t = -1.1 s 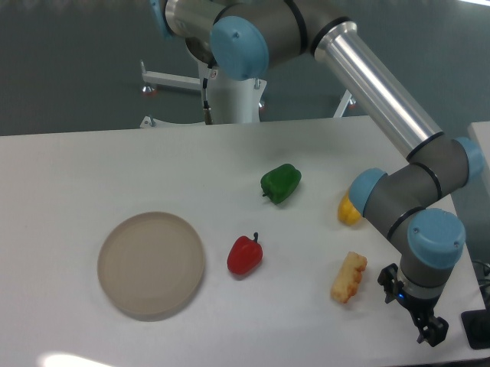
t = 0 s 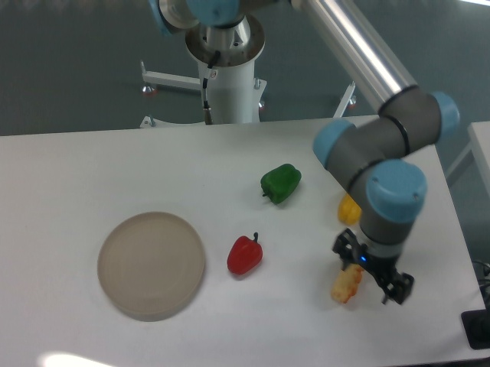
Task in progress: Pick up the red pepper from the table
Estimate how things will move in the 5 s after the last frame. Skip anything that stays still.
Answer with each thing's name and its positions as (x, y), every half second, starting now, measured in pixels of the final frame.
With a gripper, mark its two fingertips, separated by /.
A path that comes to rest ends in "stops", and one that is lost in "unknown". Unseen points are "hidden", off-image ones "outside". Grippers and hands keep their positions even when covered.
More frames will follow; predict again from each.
red pepper: (245, 255) (245, 255) (245, 255) (245, 255) (245, 255) (245, 255) (245, 255) (248, 255) (253, 254) (283, 241) (312, 229)
gripper: (389, 301)/(352, 270) (334, 253)/(294, 232) (281, 242)/(244, 223) (270, 252)/(235, 232) (260, 259)/(229, 234) (258, 260)/(228, 234) (259, 261)/(229, 236) (258, 262)/(234, 242) (258, 260)/(241, 246) (302, 242)/(286, 226) (326, 233)/(310, 218)

